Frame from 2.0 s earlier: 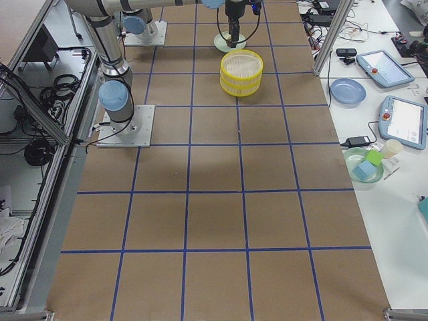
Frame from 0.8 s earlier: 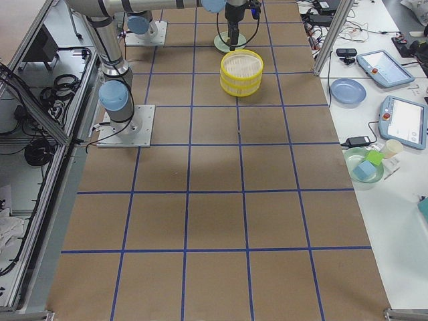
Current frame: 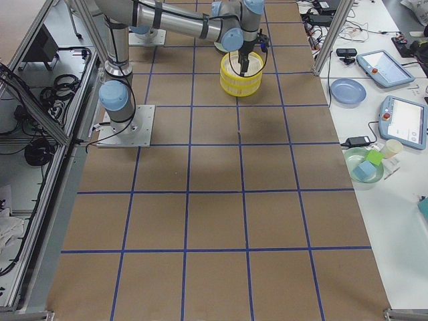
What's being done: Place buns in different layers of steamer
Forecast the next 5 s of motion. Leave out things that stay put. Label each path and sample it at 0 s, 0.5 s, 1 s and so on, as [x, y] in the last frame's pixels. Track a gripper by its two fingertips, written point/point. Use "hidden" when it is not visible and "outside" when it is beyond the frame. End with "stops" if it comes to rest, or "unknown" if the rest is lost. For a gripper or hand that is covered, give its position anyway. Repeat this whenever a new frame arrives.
yellow upper steamer layer: [241, 69] [241, 69] [242, 70] [244, 70] [245, 71] [245, 81] [245, 91] [245, 95] [245, 88] [245, 70] [241, 69]
right gripper: [242, 76]/[242, 72] [242, 86]/[242, 81] [243, 87]/[243, 82] [244, 86]/[245, 82] [246, 85]/[246, 83] [247, 95]/[248, 92] [249, 105]/[250, 102] [250, 109]/[251, 106] [249, 102]/[249, 99] [246, 85]/[246, 82] [242, 82]/[243, 79]
left gripper: [231, 44]/[231, 40] [233, 42]/[233, 38] [235, 38]/[235, 34] [237, 35]/[237, 31] [239, 32]/[239, 28] [237, 43]/[237, 39] [235, 54]/[235, 50] [233, 59]/[233, 55] [235, 52]/[235, 48] [241, 37]/[241, 32] [239, 36]/[239, 32]

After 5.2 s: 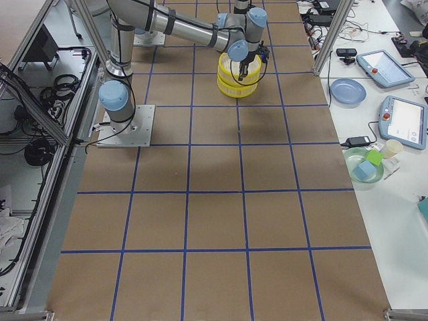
right gripper: [241, 81]/[241, 78] [240, 82]/[241, 79] [239, 84]/[240, 79] [239, 76]/[240, 71] [240, 64]/[241, 60] [241, 52]/[241, 48] [243, 51]/[243, 47] [240, 51]/[240, 47] stops
left gripper: [239, 36]/[239, 31] [239, 38]/[239, 34] [239, 40]/[239, 36] [239, 40]/[239, 36] [240, 40]/[240, 36] [241, 40]/[241, 36] [238, 54]/[238, 49] [242, 56]/[242, 50] [242, 47]/[242, 42] [240, 36]/[240, 31] [239, 33]/[239, 28]

